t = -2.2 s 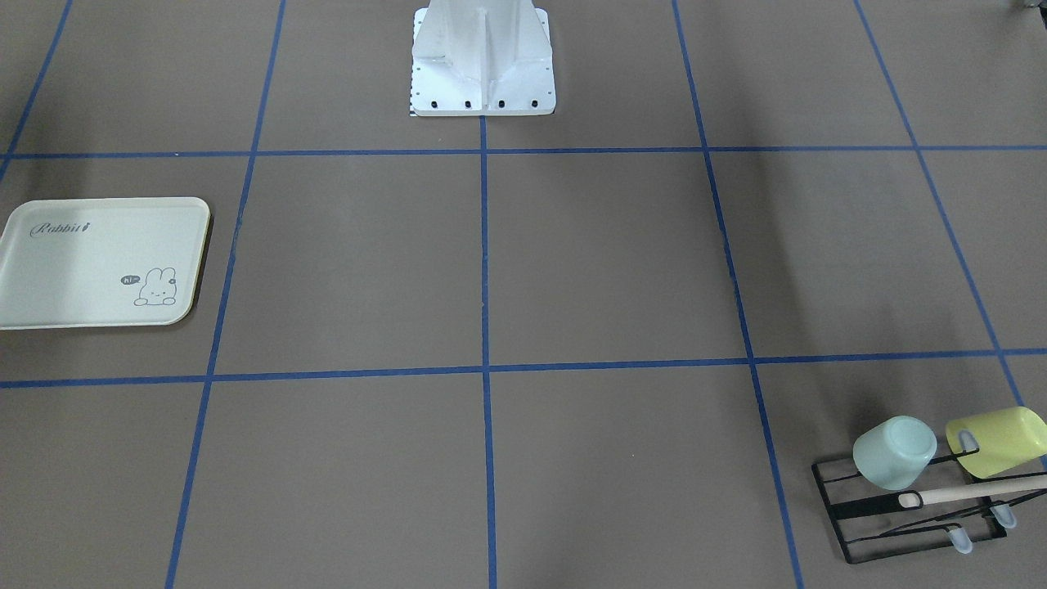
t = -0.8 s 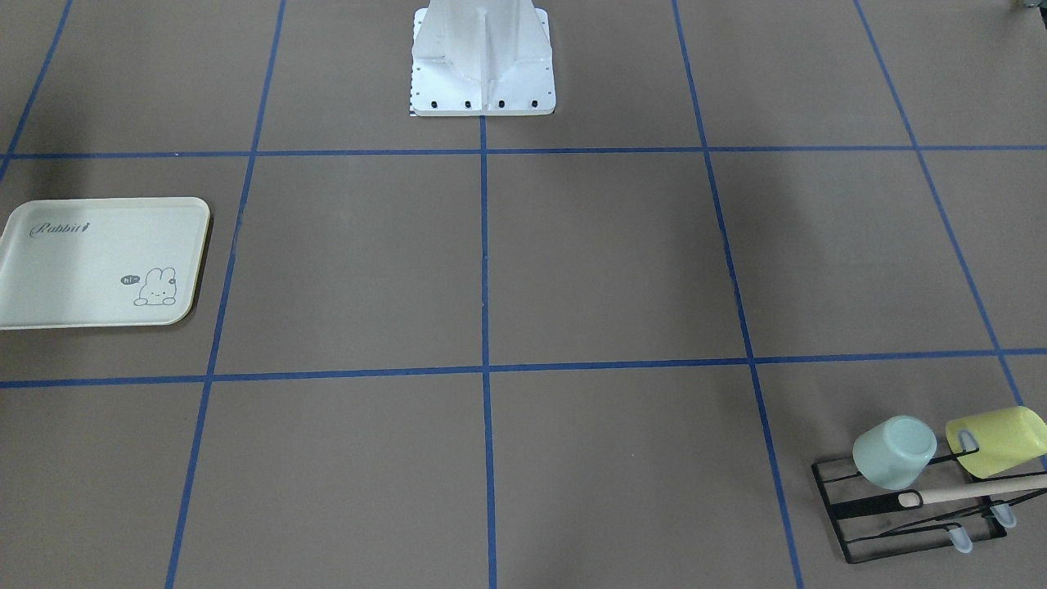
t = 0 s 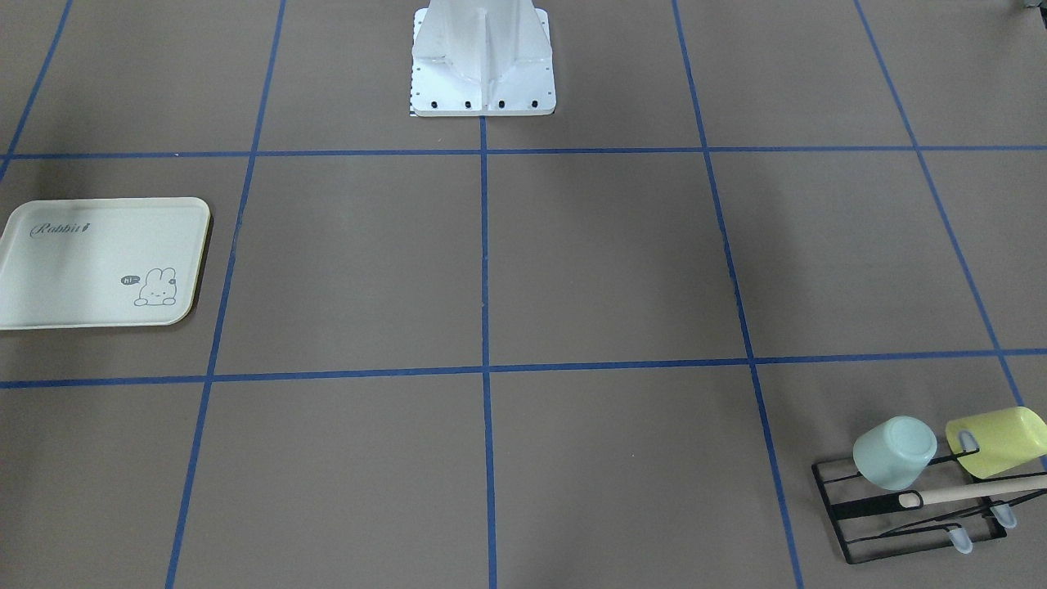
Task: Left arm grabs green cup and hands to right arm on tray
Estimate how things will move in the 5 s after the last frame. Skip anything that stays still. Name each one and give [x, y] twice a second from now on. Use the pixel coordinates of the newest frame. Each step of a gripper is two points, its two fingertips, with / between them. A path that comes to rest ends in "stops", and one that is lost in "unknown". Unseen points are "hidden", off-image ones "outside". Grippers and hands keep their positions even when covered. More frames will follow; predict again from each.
pale green cup: [895, 452] [895, 452] [895, 452] [895, 452] [895, 452] [895, 452] [895, 452] [895, 452] [903, 448] [921, 440] [940, 431]
robot's left gripper: outside [1039, 401]/[956, 376] [972, 429]/[890, 413] [954, 449]/[873, 438] [948, 455]/[868, 445] [938, 458]/[859, 448] [934, 453]/[855, 443] [935, 450]/[857, 440] [926, 448]/[871, 441] [931, 440]/[874, 432] [977, 424]/[914, 416]
robot's right gripper: outside outside outside stops

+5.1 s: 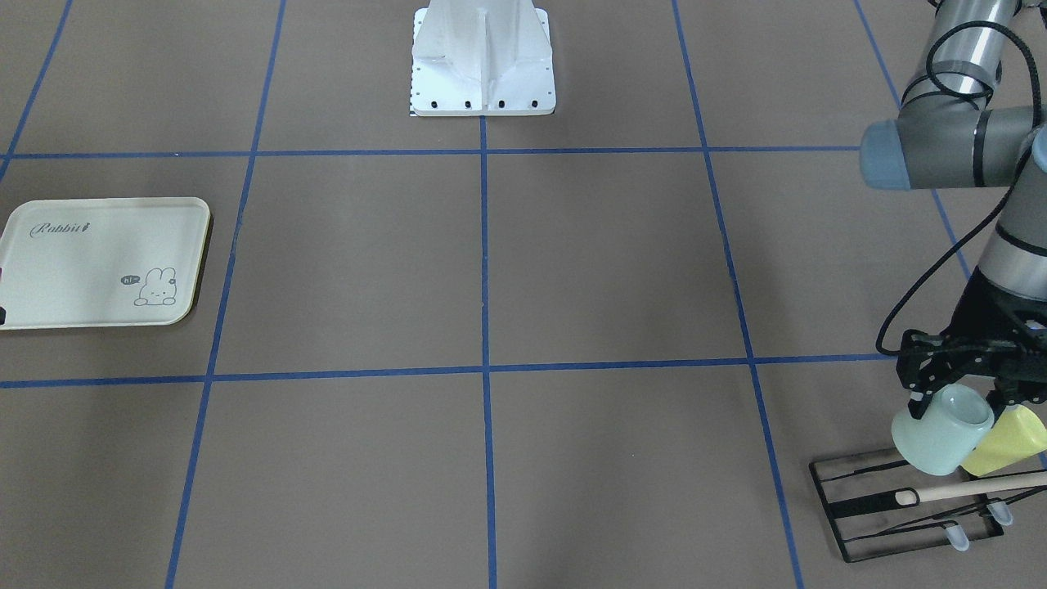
pale green cup: [942, 430] [944, 414] [819, 348] [678, 250] [595, 145] [535, 65] hidden hidden hidden hidden hidden
robot's left gripper: [983, 422]/[920, 414] [982, 403]/[919, 399] [851, 353]/[797, 348] [713, 248]/[664, 231] [602, 143]/[556, 110] [558, 61]/[517, 11] outside outside outside outside outside
robot's right gripper: [0, 320]/outside [58, 322]/outside [175, 301]/[95, 331] [269, 243]/[208, 289] [319, 152]/[279, 222] [337, 38]/[325, 134] outside/[372, 36] outside outside outside outside

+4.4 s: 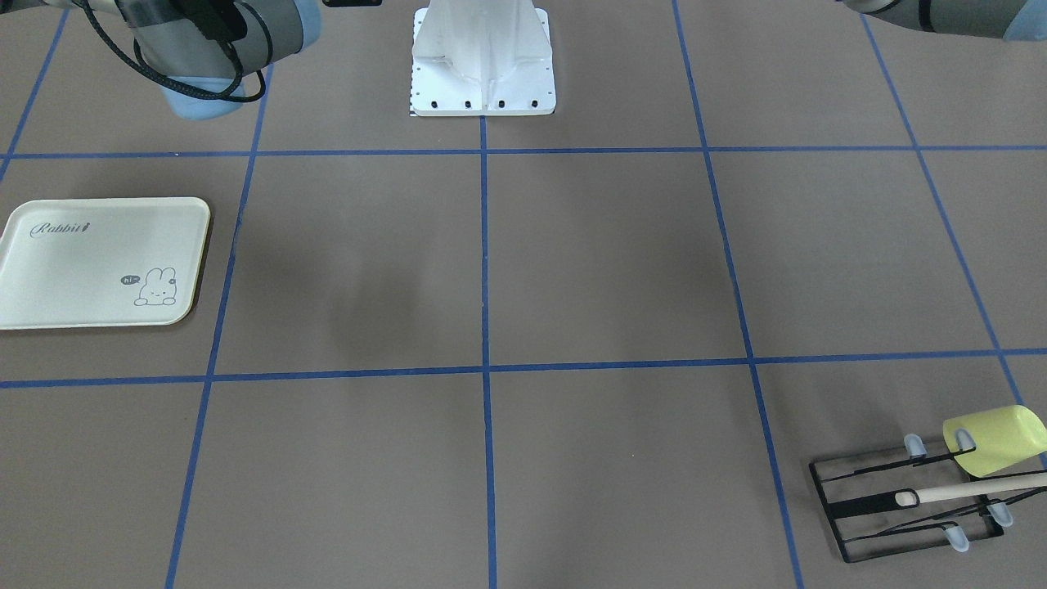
robot's left gripper: outside outside outside outside outside outside outside outside [510, 1]/outside [514, 15]/outside [546, 99]/[499, 35]
robot's right gripper: outside outside outside outside outside outside outside outside outside [399, 25]/[400, 29] [356, 161]/[354, 163]

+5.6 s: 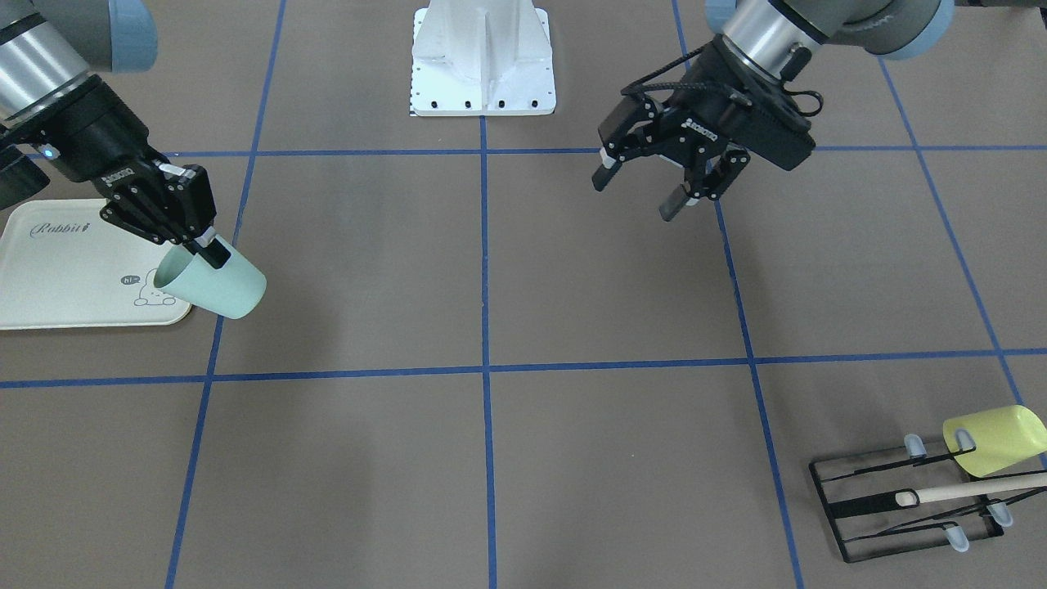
pale green cup: [211, 278] [144, 274] [77, 269] [36, 263] [26, 255] [15, 247] [68, 255] [87, 256] stops
robot's left gripper: [659, 217]/[597, 188] [828, 262]/[762, 242] [980, 251]/[908, 234] outside/[1011, 229] outside outside stops
robot's right gripper: [225, 263]/[223, 264] [155, 272]/[152, 272] [85, 262]/[81, 262] [42, 245]/[39, 245] [19, 234]/[16, 234] [27, 235]/[24, 236] [93, 250]/[91, 250] [113, 252]/[107, 253] [139, 247]/[79, 253] [119, 240]/[51, 249] outside

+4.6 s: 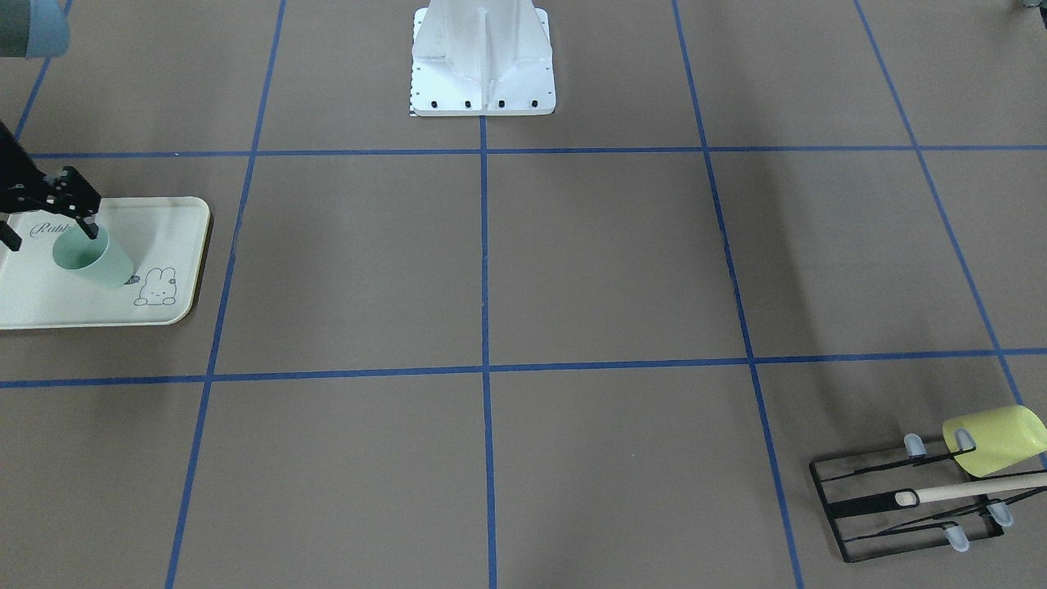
robot's right gripper: [91, 236]/[20, 247] outside outside stops

